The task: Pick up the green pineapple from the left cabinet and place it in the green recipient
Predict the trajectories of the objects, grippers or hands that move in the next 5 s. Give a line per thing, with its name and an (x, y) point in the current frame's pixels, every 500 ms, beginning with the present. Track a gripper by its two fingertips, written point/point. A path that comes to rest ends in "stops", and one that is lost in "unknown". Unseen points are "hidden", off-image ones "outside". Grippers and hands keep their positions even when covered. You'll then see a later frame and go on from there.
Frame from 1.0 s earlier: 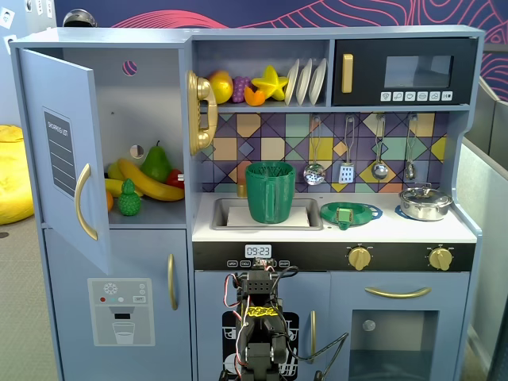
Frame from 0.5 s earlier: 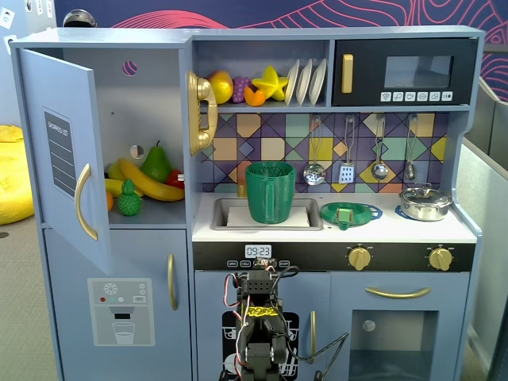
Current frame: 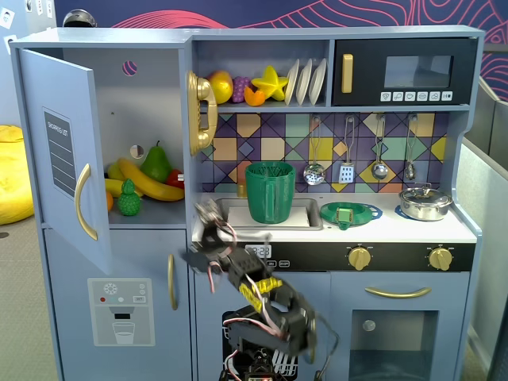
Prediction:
green toy pineapple: (129, 199) (129, 199) (129, 199) (129, 199) (129, 199) (129, 199) (129, 199) (129, 199) (130, 198) (132, 194) (144, 189)
gripper: (176, 232)/(177, 232) (152, 195)/(152, 195) (154, 195)/(177, 191) (148, 193)/(172, 188) (142, 189)/(165, 183) (142, 183)/(163, 177) (141, 188)/(161, 182) (136, 187)/(156, 181) (130, 186)/(149, 181) (130, 185)/(137, 183) (129, 179)/(137, 174)

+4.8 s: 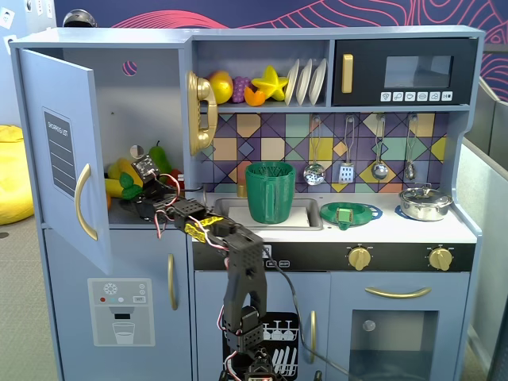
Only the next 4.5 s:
green toy pineapple: (133, 192) (162, 184) (179, 179) hidden hidden hidden hidden hidden hidden hidden
gripper: (128, 180)/(136, 176) (143, 171)/(150, 166) (198, 161)/(206, 157) (252, 137)/(261, 136) (264, 142)/(271, 141) (274, 143)/(297, 143) (267, 158)/(292, 158) (263, 230)/(289, 232) (263, 315)/(275, 317) (257, 329)/(258, 329)

